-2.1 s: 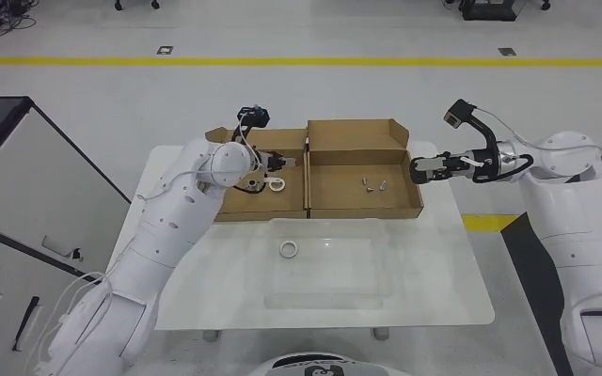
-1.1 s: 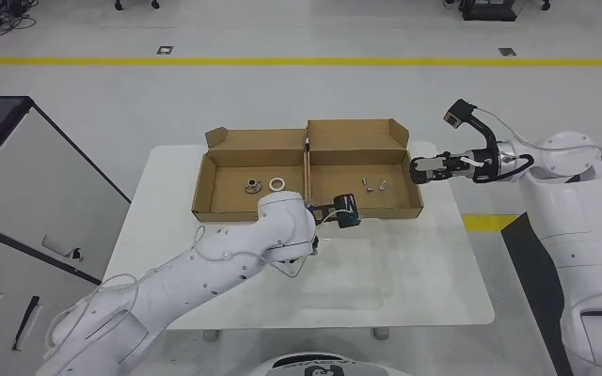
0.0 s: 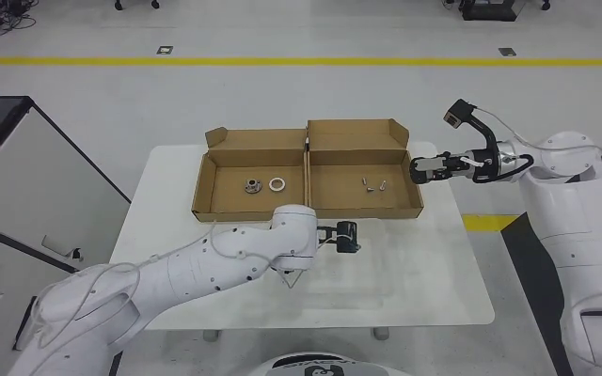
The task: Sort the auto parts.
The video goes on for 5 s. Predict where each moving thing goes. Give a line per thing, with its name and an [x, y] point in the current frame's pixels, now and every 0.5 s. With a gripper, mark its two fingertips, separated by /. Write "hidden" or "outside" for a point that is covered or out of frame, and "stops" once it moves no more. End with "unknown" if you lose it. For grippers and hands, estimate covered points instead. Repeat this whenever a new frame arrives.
robot's left gripper: [305, 217]/[303, 272] [297, 233]/[296, 259] [294, 233]/[293, 257] [292, 234]/[292, 253] [292, 234]/[292, 252] [298, 237]/[297, 256] [298, 236]/[297, 257] [295, 238]/[294, 258] [307, 248]/[305, 269] stops

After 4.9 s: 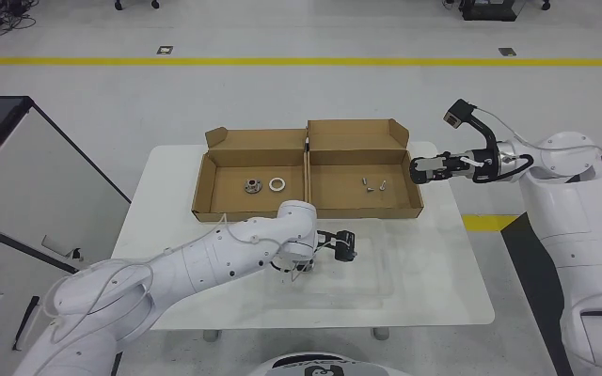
silver metal ring: hidden hidden hidden hidden [322, 249] [331, 232] [322, 217] [318, 173] [296, 149] [244, 117] [193, 99]
robot's left gripper: [306, 248]/[304, 265] [306, 248]/[304, 265] [305, 257]/[305, 258] [315, 250]/[315, 251] [322, 242]/[322, 242] [333, 223]/[333, 224] [326, 216]/[326, 217] [330, 161]/[329, 162] [318, 144]/[318, 144] [263, 96]/[262, 97] [220, 87]/[219, 87]

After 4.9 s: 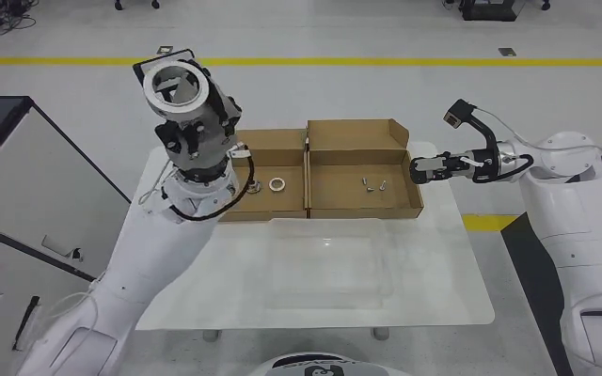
silver metal ring: [176, 90] [263, 133] [212, 119] [271, 146] [228, 123] [213, 118] [246, 79] [288, 92] [279, 117] [267, 128] [251, 149]
robot's left gripper: [205, 76]/[204, 76] [285, 122]/[285, 122] [225, 98]/[224, 99] [290, 133]/[289, 134] [252, 109]/[251, 110] [238, 104]/[237, 104] [260, 71]/[260, 72] [302, 88]/[302, 88] [274, 117]/[275, 117] [260, 125]/[260, 125] [243, 149]/[244, 149]

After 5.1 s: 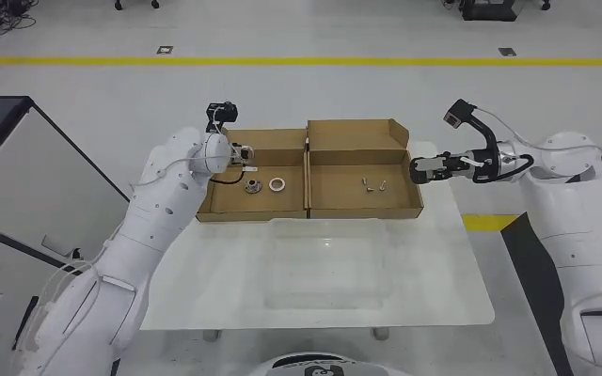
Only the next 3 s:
silver metal ring: [246, 154] hidden hidden hidden [223, 189] stops
robot's left gripper: [238, 154]/[239, 154] [229, 178]/[230, 178] [223, 184]/[223, 184] [222, 190]/[222, 190] [206, 187]/[241, 184] [241, 140]/[280, 140] [259, 142]/[284, 174]

